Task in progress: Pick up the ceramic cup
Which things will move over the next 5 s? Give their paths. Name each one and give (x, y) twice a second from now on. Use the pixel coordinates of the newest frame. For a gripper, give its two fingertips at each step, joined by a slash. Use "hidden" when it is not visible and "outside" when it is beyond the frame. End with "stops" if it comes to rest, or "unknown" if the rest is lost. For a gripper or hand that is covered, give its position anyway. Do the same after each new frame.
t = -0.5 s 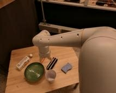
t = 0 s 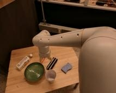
robot's right gripper: (40, 61)/(52, 60) (40, 61)/(52, 60) (40, 61)/(52, 60) (40, 61)/(52, 60) (45, 60)/(56, 60) (55, 60)/(65, 60) (52, 63)/(62, 63) (52, 68)/(62, 69) (52, 71)/(63, 72) (51, 71)/(61, 71) (49, 73)/(59, 72)

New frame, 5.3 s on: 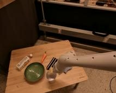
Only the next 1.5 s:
pale translucent cup: (51, 76) (51, 74) (52, 72) (52, 68)
robot's right gripper: (48, 73)/(58, 73) (49, 75)/(57, 75) (55, 73)/(56, 73) (57, 66)/(57, 66)

